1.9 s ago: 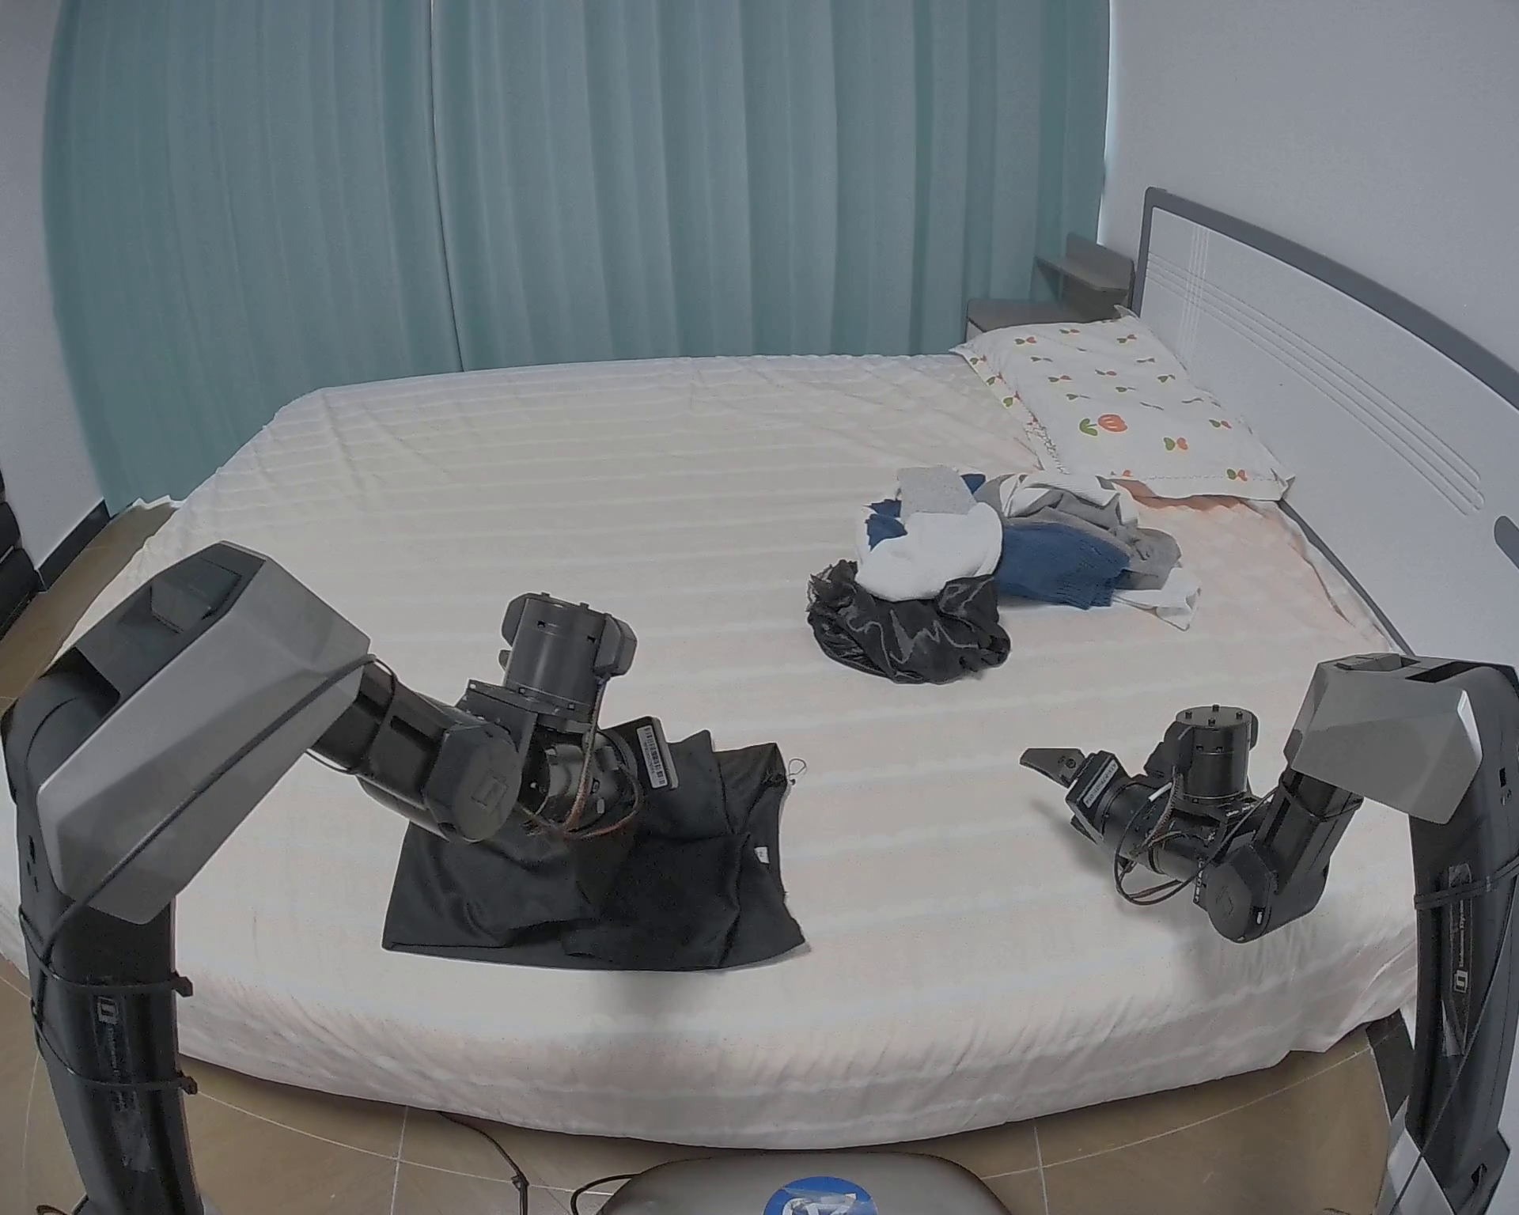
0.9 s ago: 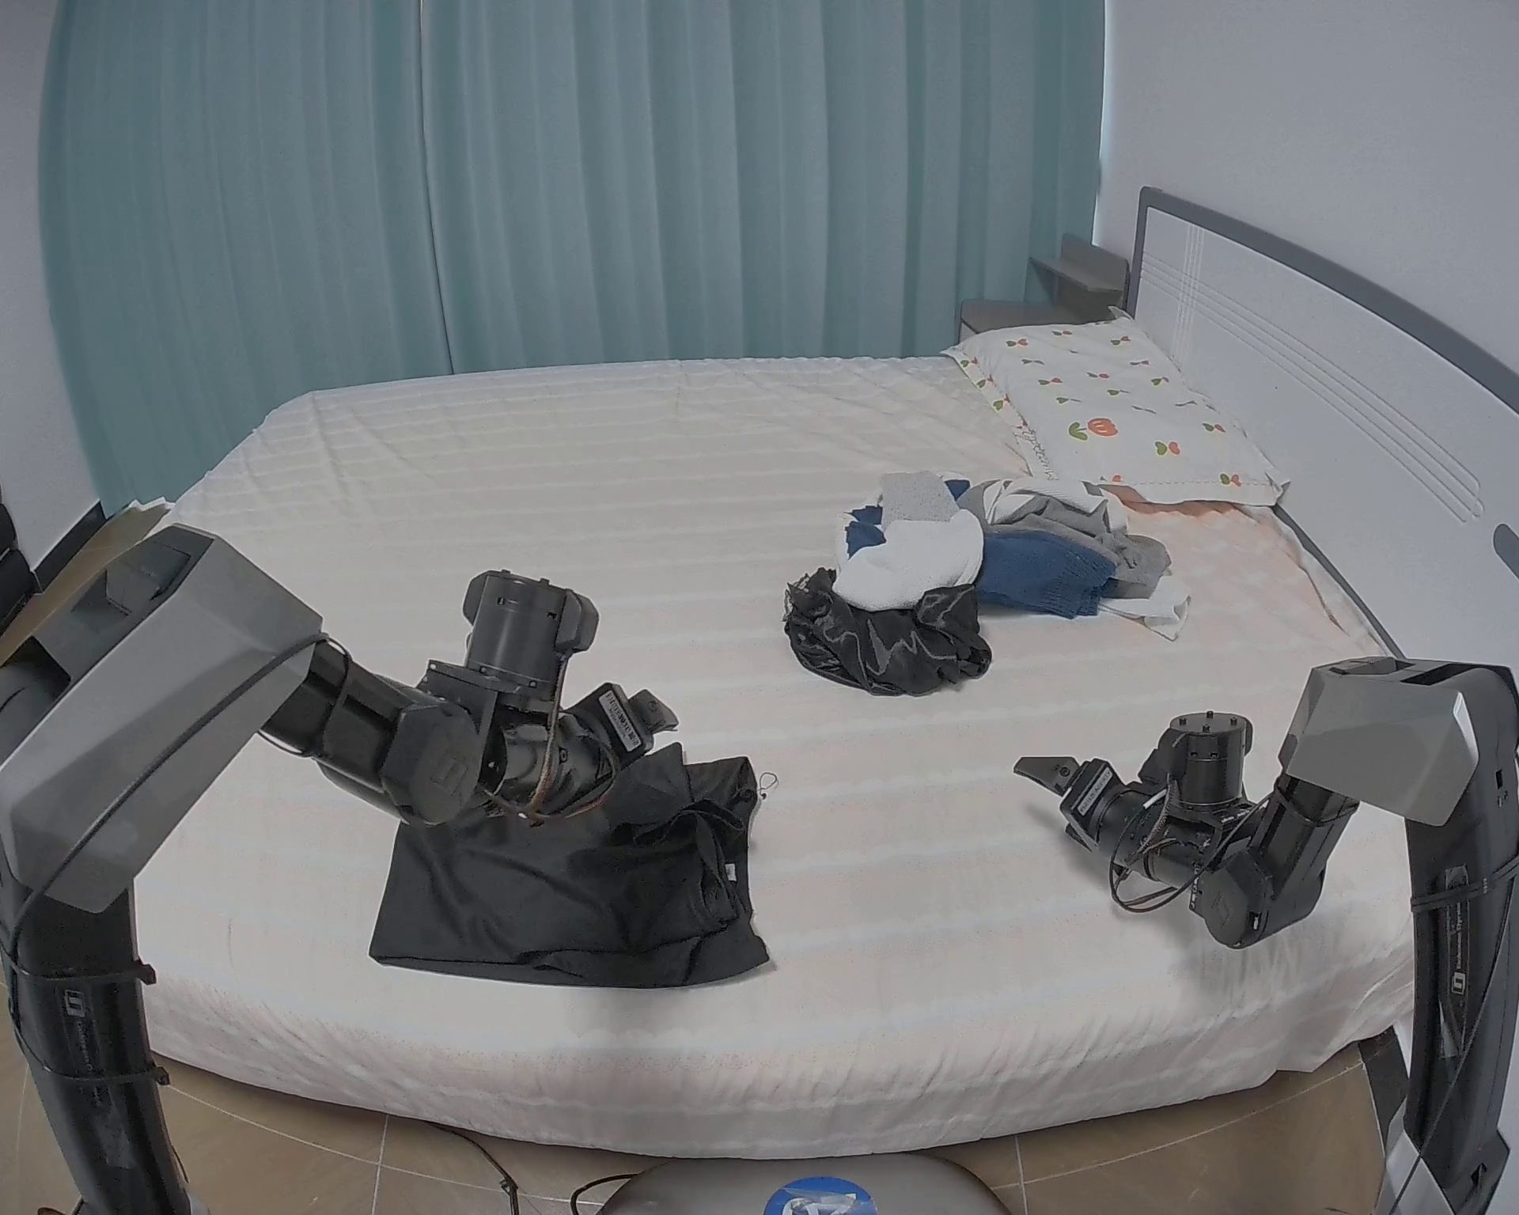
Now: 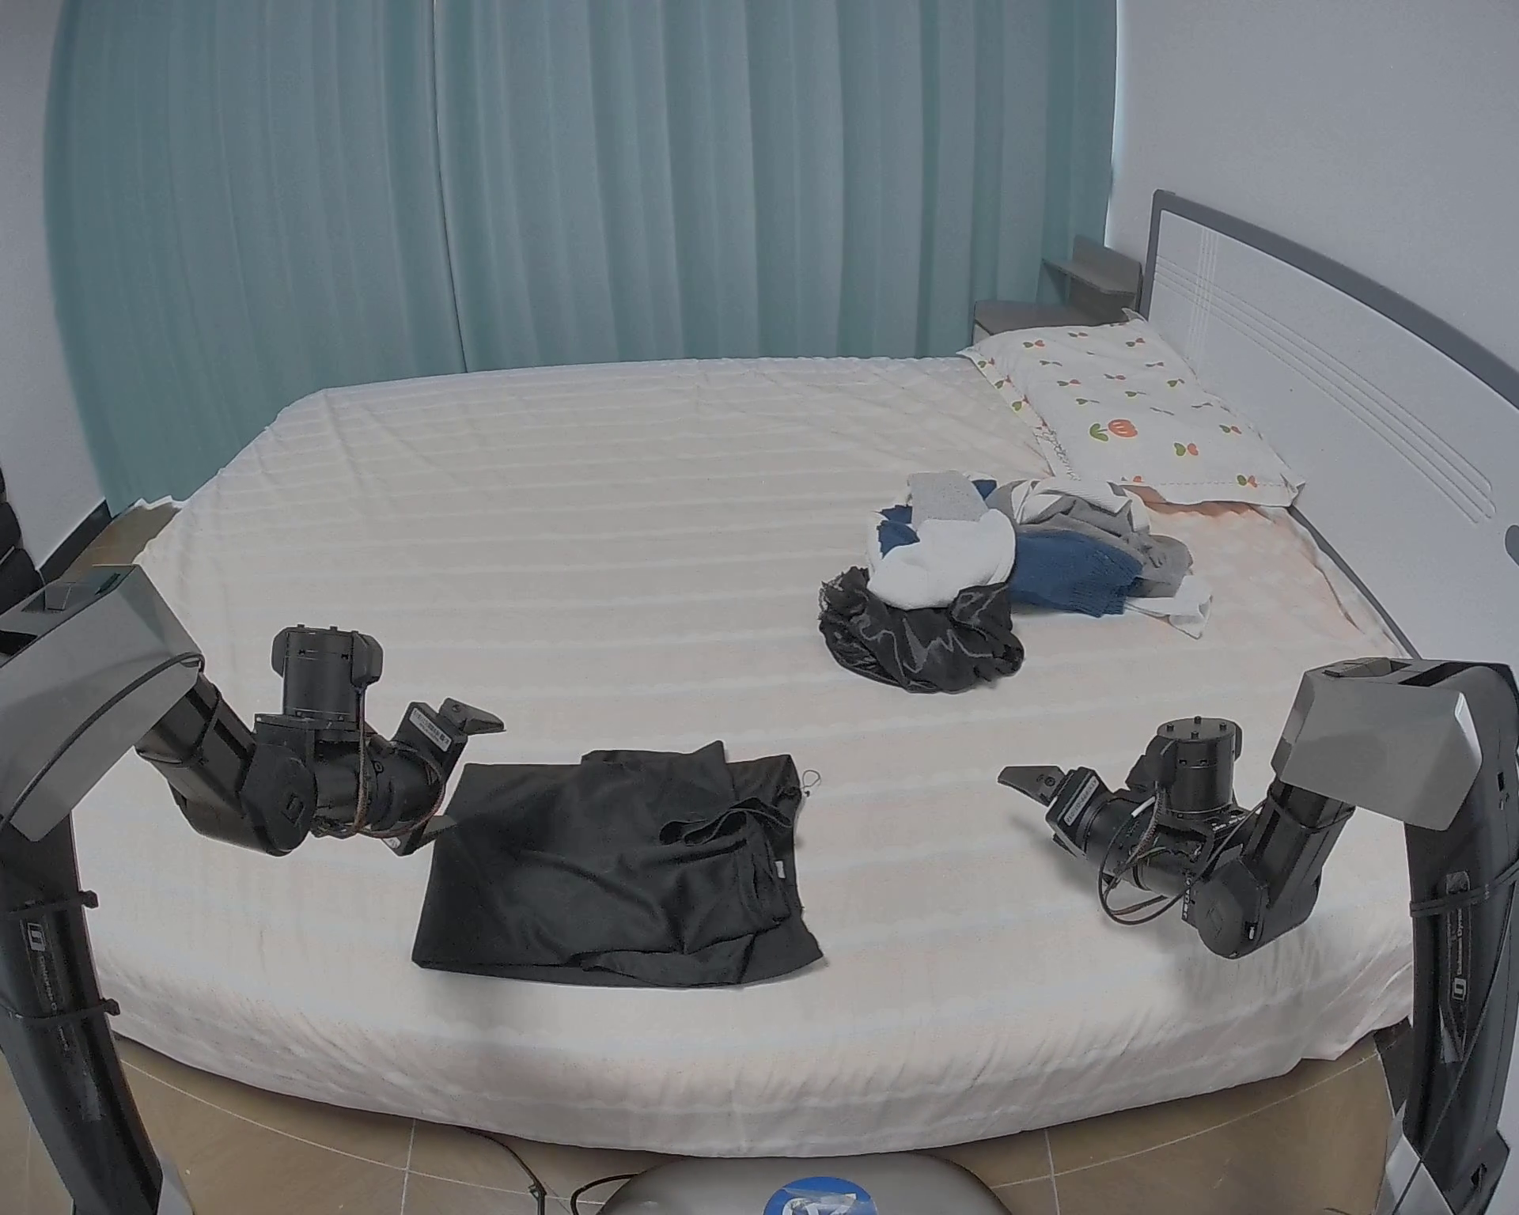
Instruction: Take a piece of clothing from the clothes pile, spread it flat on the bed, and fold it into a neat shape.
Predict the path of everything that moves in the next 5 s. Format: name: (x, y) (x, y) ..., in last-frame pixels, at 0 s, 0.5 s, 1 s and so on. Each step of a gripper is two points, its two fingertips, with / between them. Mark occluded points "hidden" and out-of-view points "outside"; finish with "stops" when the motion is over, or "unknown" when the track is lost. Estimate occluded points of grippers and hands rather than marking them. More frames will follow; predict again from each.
black shorts: (619, 871) (726, 873) (807, 880) (871, 890) (873, 911) stops
robot's left gripper: (451, 817)/(497, 726) (441, 832)/(485, 741) (442, 839)/(486, 749) stops
robot's right gripper: (1010, 765)/(1061, 825) (992, 735)/(1045, 796) (892, 749)/(958, 803) (866, 787)/(938, 832) (911, 759)/(983, 800) (971, 723)/(1035, 768) (986, 749)/(1056, 779) (989, 779)/(1016, 784) (1021, 777)/(1027, 778) (1005, 760)/(1074, 784) (1012, 868)/(1075, 882)

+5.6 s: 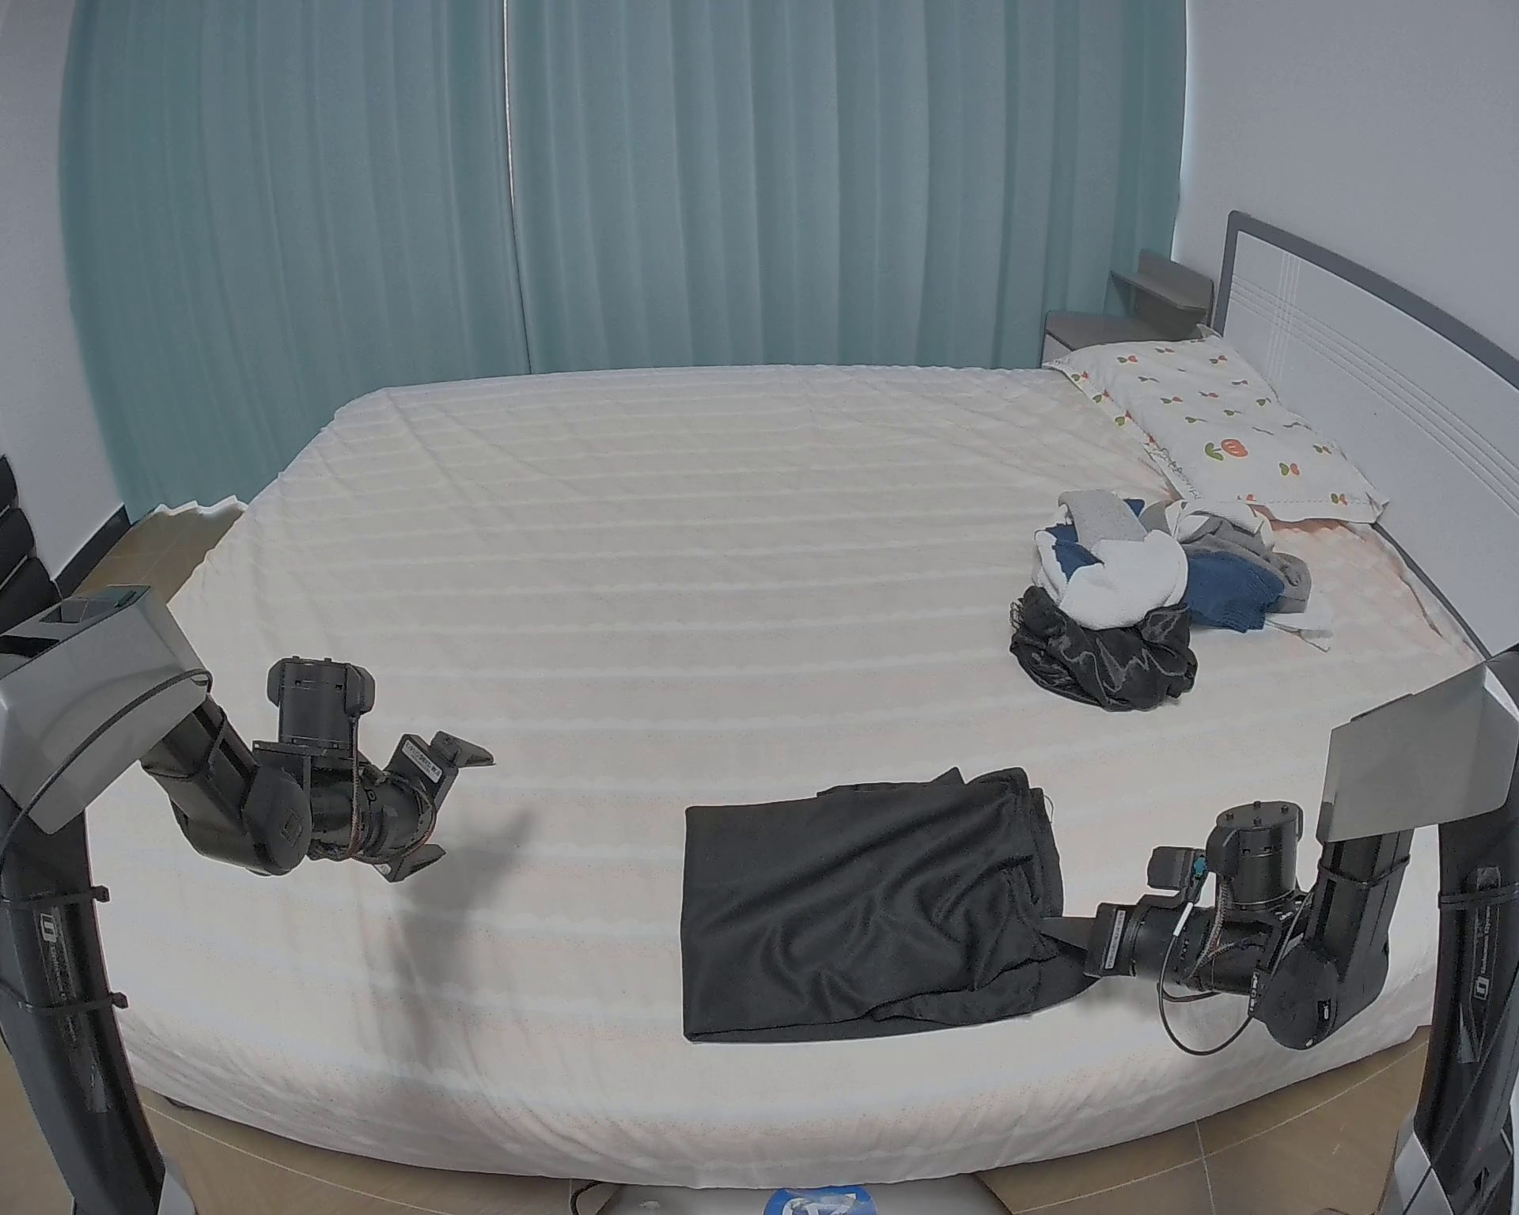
robot's right gripper: (1046, 915)/(1050, 915) (1091, 937)/(1095, 937) (1102, 967)/(1120, 966) (1076, 848)/(1135, 865) (1010, 774)/(1067, 809) (1012, 777)/(1018, 781) (1032, 767)/(1035, 769) (1037, 771)/(1040, 773) (1044, 763)/(1047, 766) (1028, 739)/(1076, 781) (1051, 753)/(1094, 811)

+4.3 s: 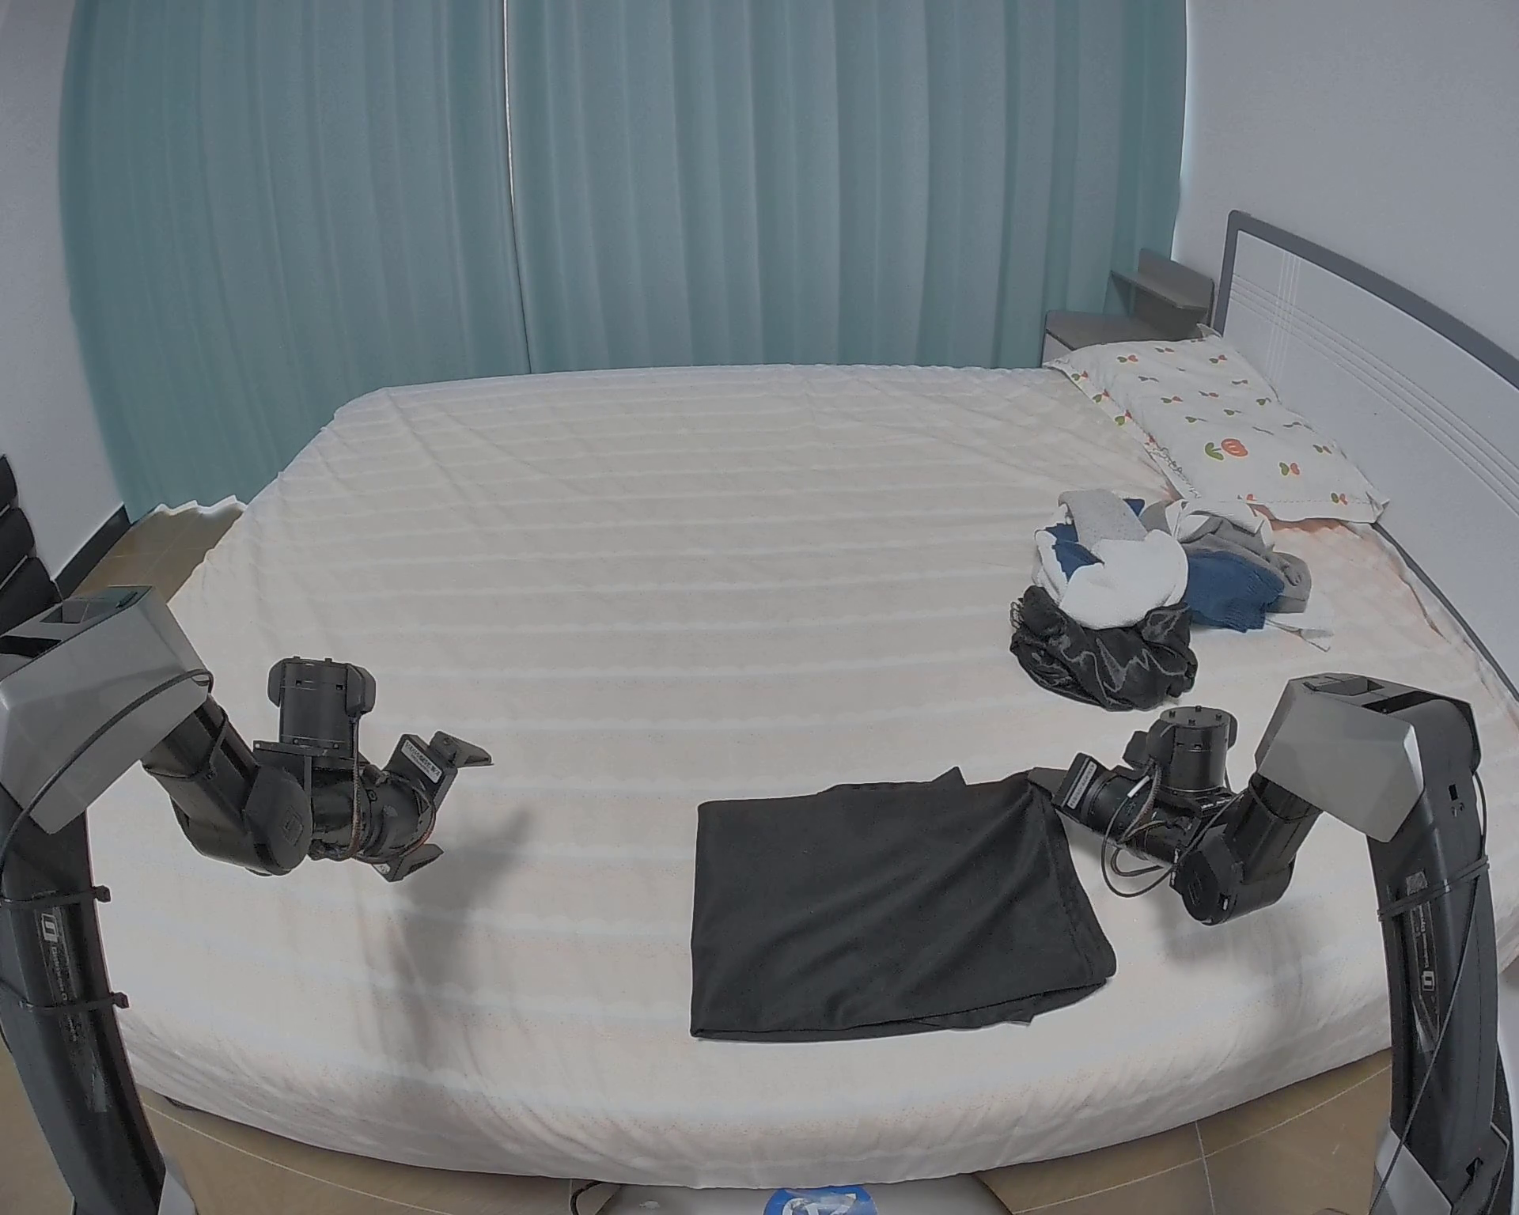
black shorts: (895, 909) (892, 902) (882, 861) (852, 860) (785, 865) (781, 873) (790, 876) (793, 876) (775, 875) (743, 880) (735, 890)
robot's left gripper: (441, 846)/(489, 759) (442, 846)/(490, 759) (443, 849)/(491, 763) (475, 868)/(529, 783) (477, 871)/(531, 787) (478, 870)/(532, 786) (478, 871)/(532, 786) (477, 871)/(532, 787) (509, 869)/(569, 786) (521, 850)/(591, 780) (522, 877)/(604, 831)
robot's right gripper: (1041, 764)/(1056, 775) (1043, 749)/(1090, 803) (1054, 752)/(1096, 810) (1042, 802)/(1088, 841) (979, 868)/(1035, 889) (932, 901)/(979, 910) (973, 931)/(977, 932) (962, 919)/(1003, 924) (1021, 803)/(1064, 844) stops

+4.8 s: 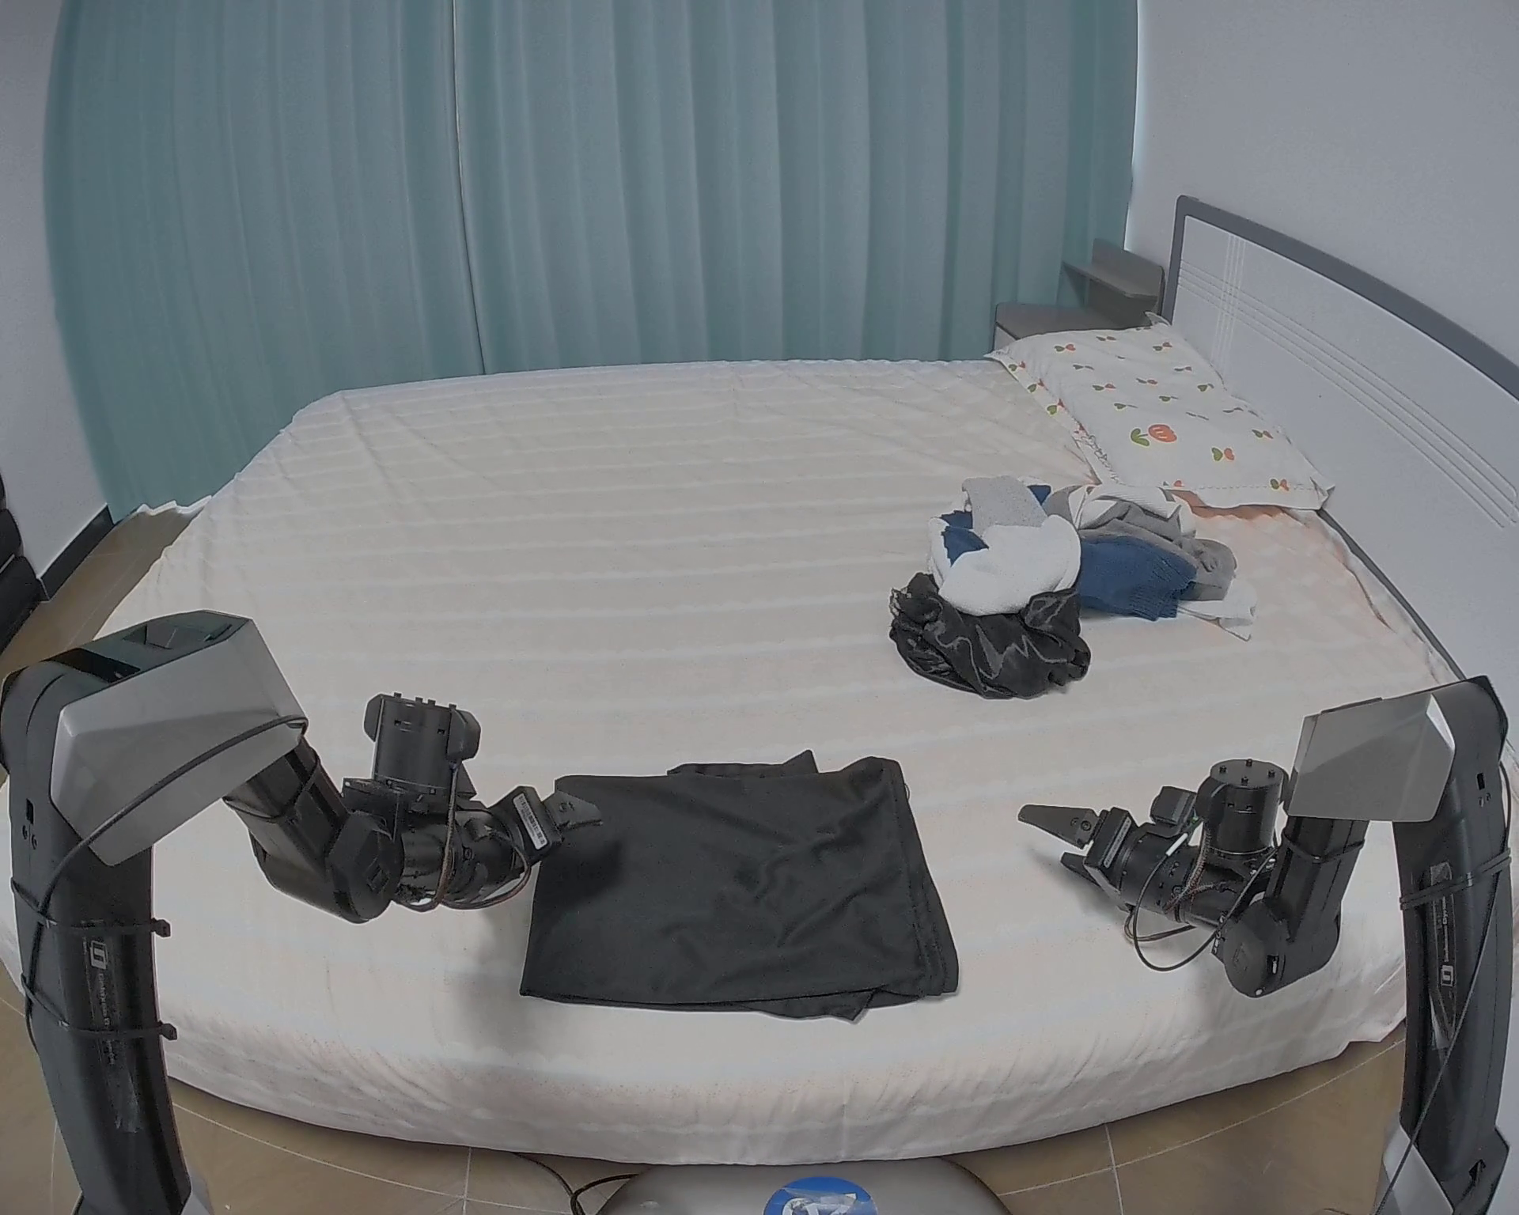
robot's left gripper: (518, 868)/(596, 815) (548, 881)/(631, 839) (584, 880)/(602, 871) (573, 869)/(578, 866) (556, 870)/(561, 867) (542, 871)/(547, 868) (539, 879)/(544, 876) (528, 906)/(562, 883) (527, 835)/(601, 777) (542, 825)/(614, 769) (549, 796)/(554, 793)
robot's right gripper: (1027, 803)/(1067, 849) (1021, 809)/(1061, 854) (1021, 809)/(1061, 854) (1021, 809)/(1061, 855) (1021, 810)/(1061, 855) (1022, 809)/(1061, 854) (1022, 809)/(1061, 855) (1021, 807)/(1061, 853) (953, 847)/(1004, 886) (922, 883)/(980, 915) (896, 915)/(963, 933)

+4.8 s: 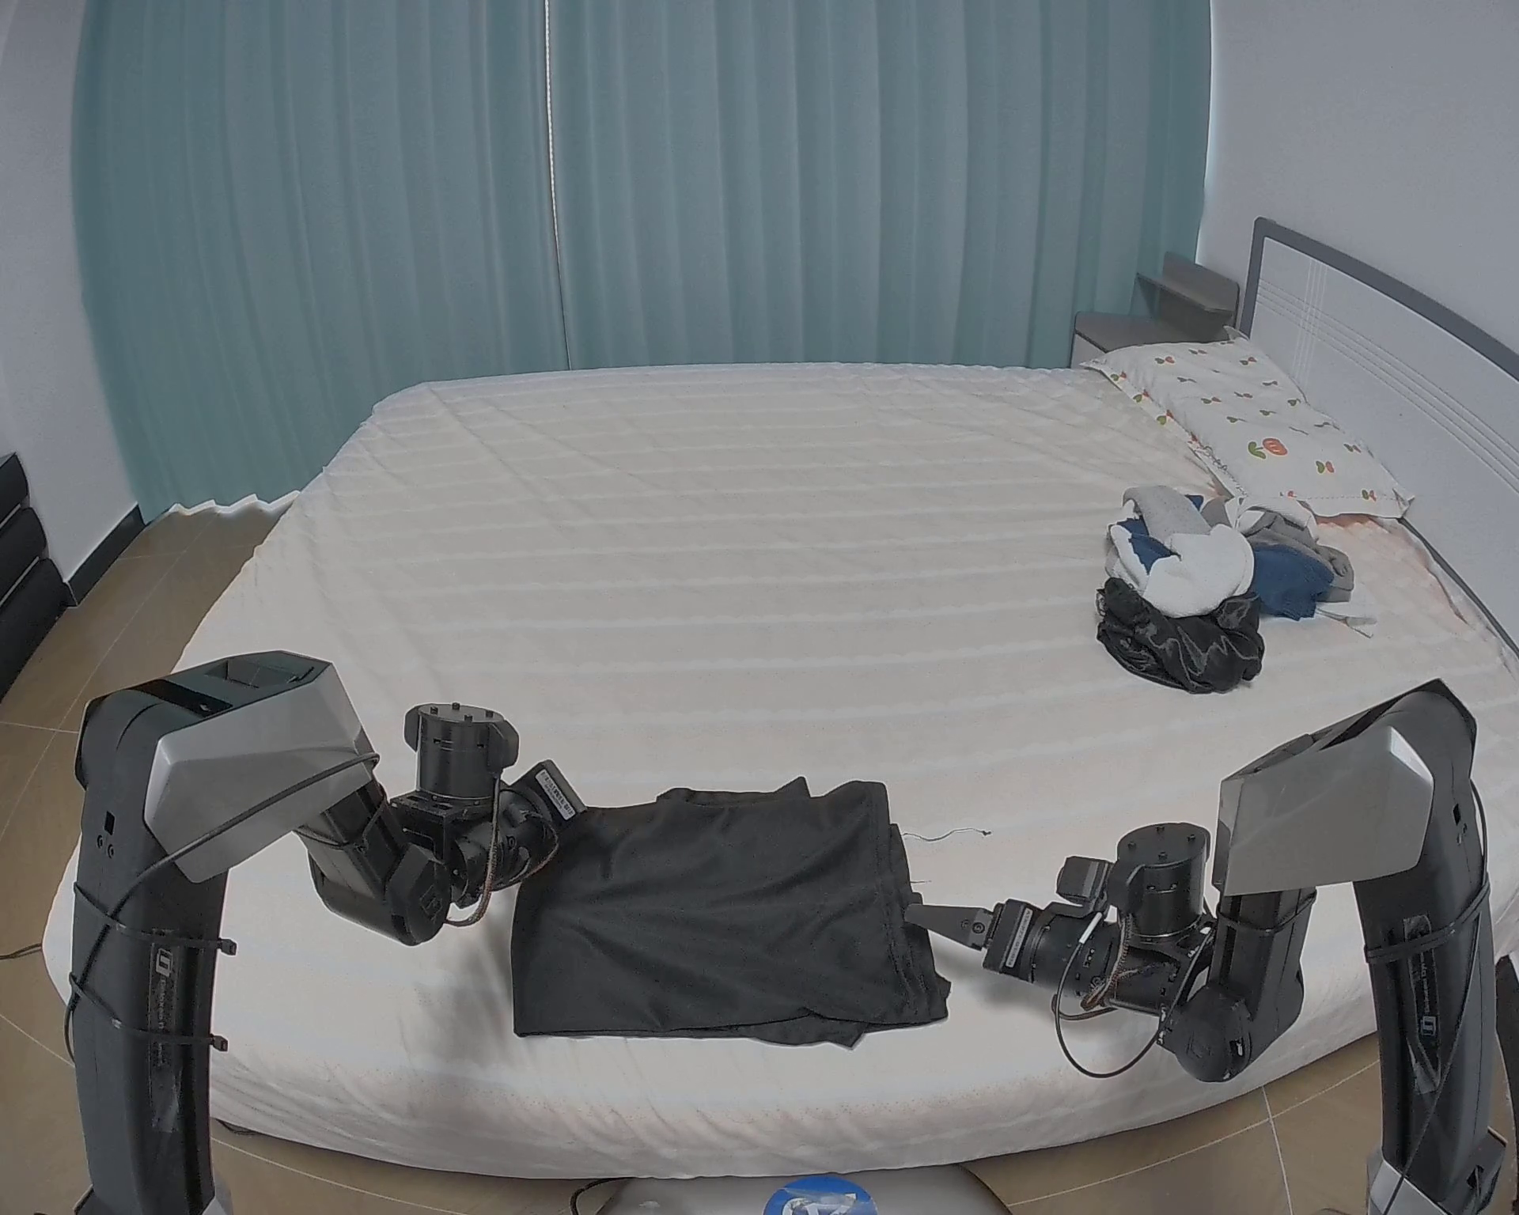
robot's left gripper: (557, 803)/(572, 792) (547, 795)/(551, 791) (546, 795)/(549, 791) (542, 797)/(546, 793) (507, 832)/(574, 768) (496, 832)/(560, 765) stops
robot's right gripper: (914, 901)/(977, 926) (868, 929)/(938, 940) (910, 965)/(915, 964) (925, 977)/(930, 977) (901, 917)/(977, 921) (886, 792)/(962, 813) (845, 768)/(919, 789) (869, 764)/(873, 766) (882, 749)/(886, 750) (889, 747)/(894, 748) (859, 738)/(927, 761)

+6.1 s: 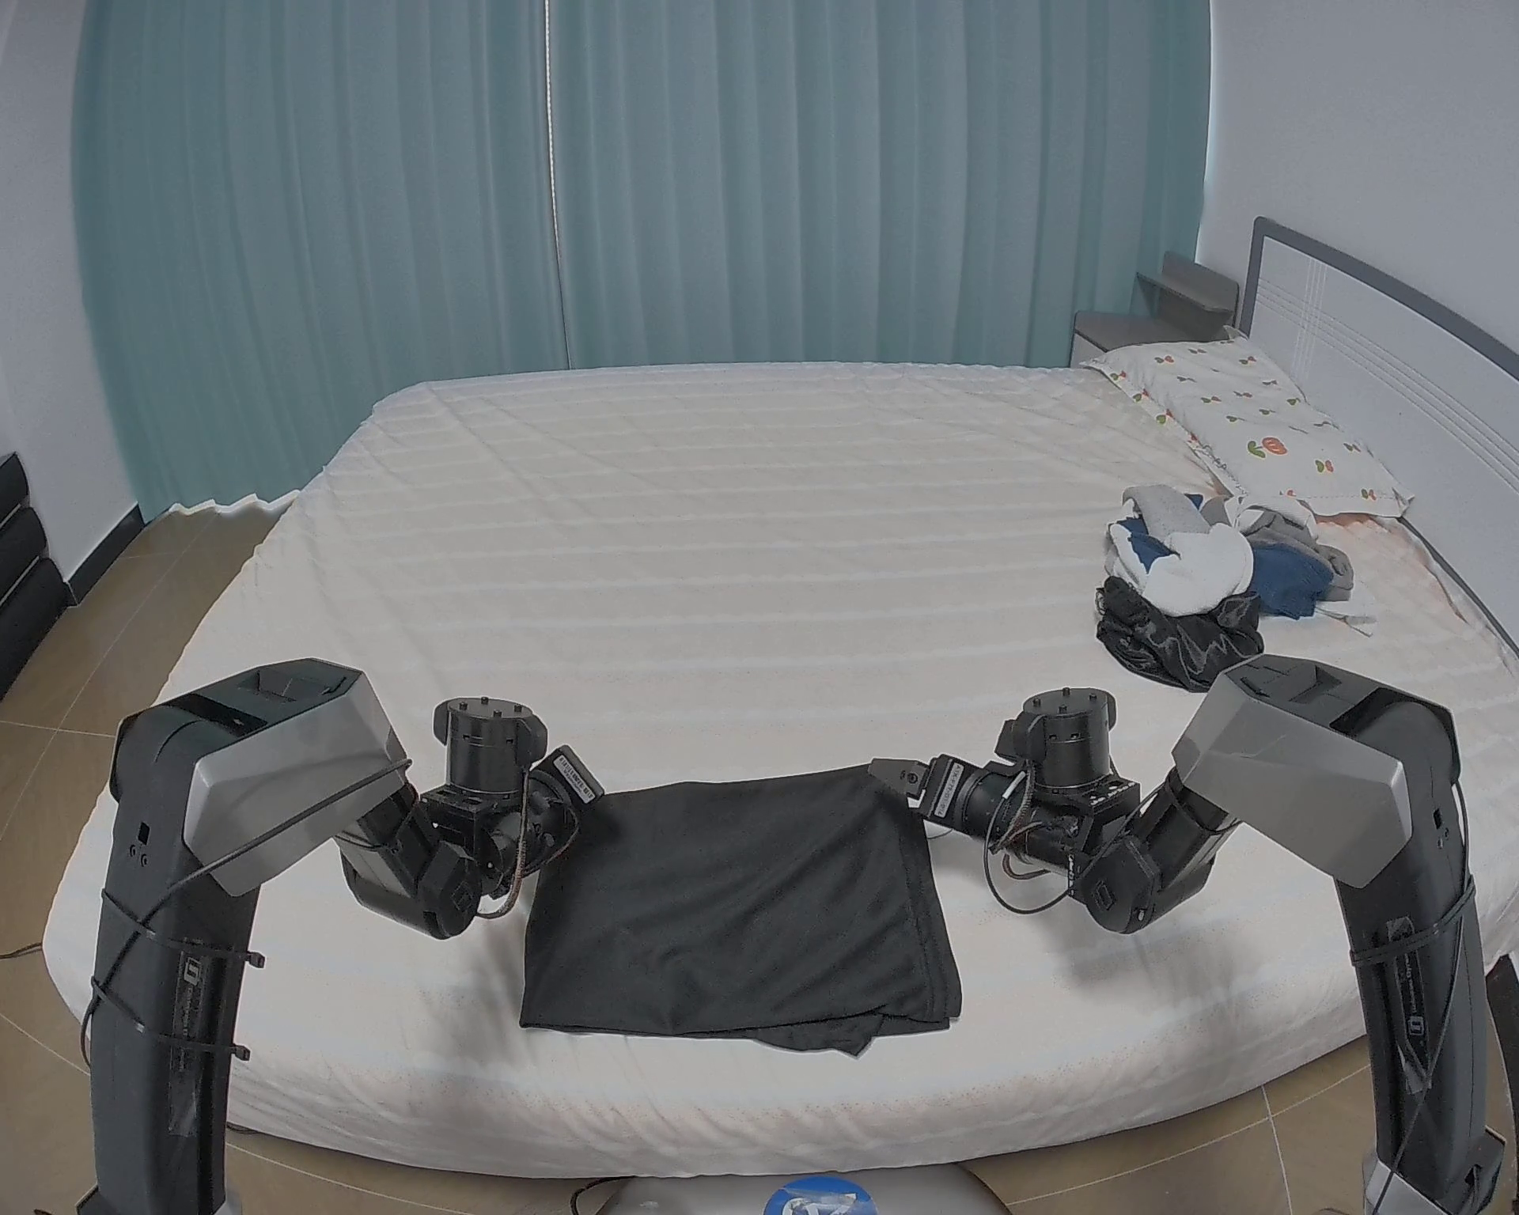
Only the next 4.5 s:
robot's left gripper: (572, 782)/(576, 778) (564, 791)/(568, 787) (554, 824)/(625, 768) (582, 786)/(587, 782) (572, 783)/(576, 779) (515, 807)/(583, 747) (418, 716)/(490, 644) (273, 656)/(352, 577) (58, 721)/(142, 676) outside/(42, 891)
robot's right gripper: (879, 755)/(955, 786) (881, 755)/(957, 786) (883, 758)/(958, 788) (882, 758)/(957, 788) (881, 758)/(957, 788) (904, 748)/(979, 782) (1057, 673)/(1128, 720) (1272, 694)/(1330, 720) (1418, 925)/(1471, 871) (1457, 987)/outside

